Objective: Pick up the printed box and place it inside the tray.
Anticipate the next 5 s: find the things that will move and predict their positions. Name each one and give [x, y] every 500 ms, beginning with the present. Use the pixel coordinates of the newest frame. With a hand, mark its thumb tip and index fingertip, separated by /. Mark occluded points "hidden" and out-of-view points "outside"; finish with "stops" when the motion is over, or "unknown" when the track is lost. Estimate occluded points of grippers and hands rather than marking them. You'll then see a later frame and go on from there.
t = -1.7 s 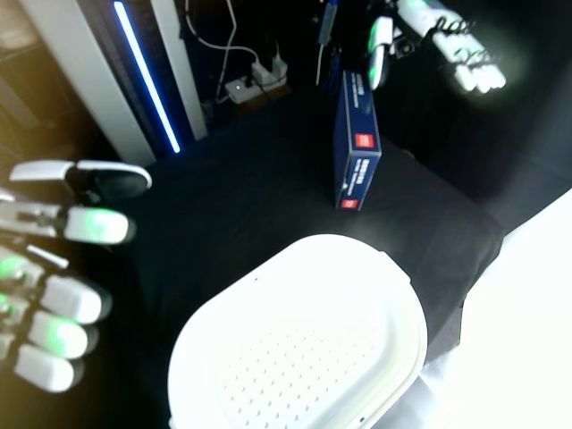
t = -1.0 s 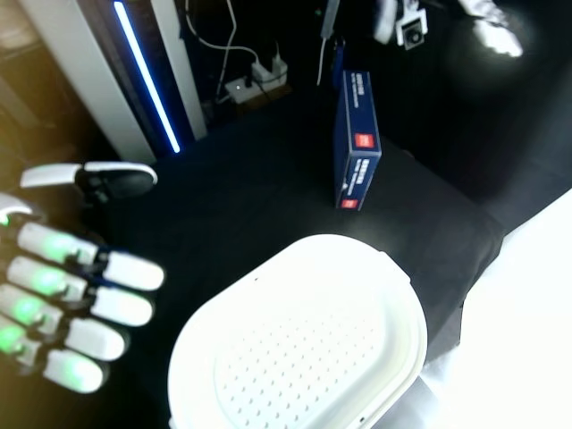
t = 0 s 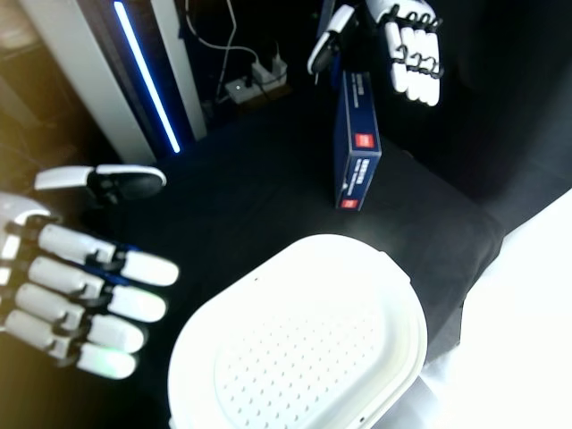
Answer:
blue and white printed calculator box: [356, 140] [357, 141] [355, 141] [343, 139] [338, 139] [340, 146] [326, 156] [307, 165] [303, 172] [302, 177] [312, 176]
left robot hand: [165, 179]/[178, 273] [167, 177]/[180, 269] [168, 177]/[183, 265] [170, 179]/[185, 264] [171, 179]/[189, 259] [180, 183]/[195, 248] [212, 167]/[245, 224] [245, 146]/[306, 199] [250, 147]/[326, 187] [258, 146]/[345, 173] [273, 138]/[352, 152]
right robot hand: [311, 72]/[400, 91] [314, 88]/[401, 111] [318, 101]/[396, 127] [328, 103]/[372, 133] [336, 105]/[361, 134] [342, 109]/[364, 139] [336, 112]/[354, 149] [324, 117]/[340, 159] [321, 124]/[348, 173] [319, 129]/[355, 182] [324, 125]/[354, 173]

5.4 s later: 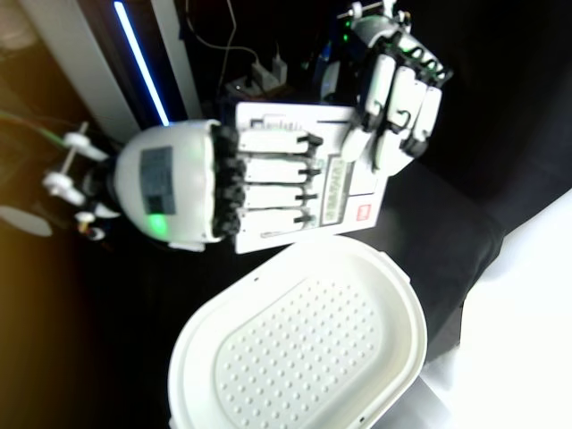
blue and white printed calculator box: [310, 174] [287, 183] [278, 211] [274, 234] [273, 255] [265, 290] [266, 306] [255, 350] [319, 337] [382, 324] [374, 328]
white oval plastic tray: [298, 347] [298, 347] [298, 347] [298, 348] [298, 351] [296, 360] stops
left robot hand: [273, 134]/[343, 146] [252, 143]/[313, 165] [242, 168]/[296, 201] [247, 192]/[300, 228] [259, 218]/[312, 252] [259, 250]/[313, 282] [264, 264]/[320, 295] [268, 286]/[320, 324] [288, 273]/[377, 302] [308, 259]/[434, 280] [299, 228]/[413, 231]
right robot hand: [324, 114]/[347, 159] [317, 112]/[387, 132] [319, 118]/[416, 120] [320, 126]/[408, 131] [318, 133]/[396, 145] [316, 137]/[390, 150] [305, 133]/[394, 152] [300, 134]/[399, 166] [301, 135]/[396, 168] [301, 135]/[393, 170] [317, 120]/[426, 139]

